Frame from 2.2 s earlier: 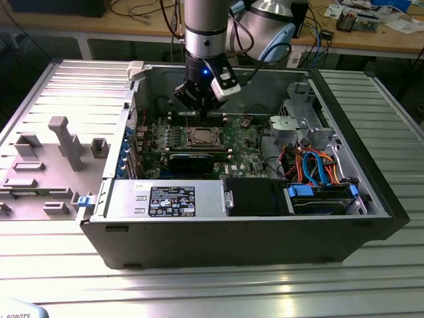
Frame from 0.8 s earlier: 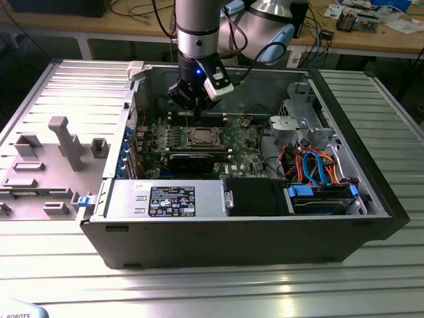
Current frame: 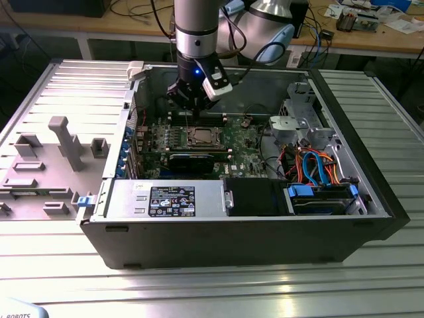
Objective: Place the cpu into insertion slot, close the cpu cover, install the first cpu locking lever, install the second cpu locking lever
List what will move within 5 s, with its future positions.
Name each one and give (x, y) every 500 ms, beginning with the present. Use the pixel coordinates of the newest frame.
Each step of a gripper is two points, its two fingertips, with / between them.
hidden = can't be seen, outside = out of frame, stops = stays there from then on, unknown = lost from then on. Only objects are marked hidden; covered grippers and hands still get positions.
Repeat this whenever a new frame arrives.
gripper: (197, 121)/(196, 121) (193, 121)/(193, 121) (190, 121)/(190, 121) (189, 121)/(189, 121) (189, 121)/(188, 121) (189, 121)/(188, 121) (186, 121)/(186, 121) stops

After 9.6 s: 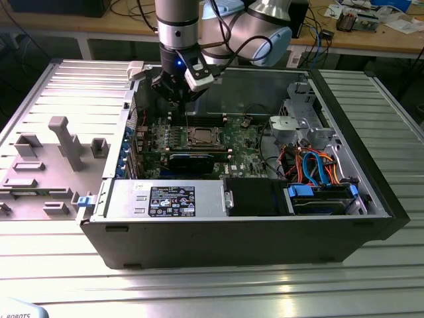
metal cpu locking lever: (187, 117) (195, 119) (199, 120) stops
gripper: (183, 113)/(183, 113) (188, 114)/(188, 114) (190, 114)/(190, 114) (190, 114)/(190, 114) (190, 114)/(190, 114) (190, 114)/(190, 114) (190, 114)/(190, 114) (192, 114)/(192, 114) (193, 117)/(193, 117) stops

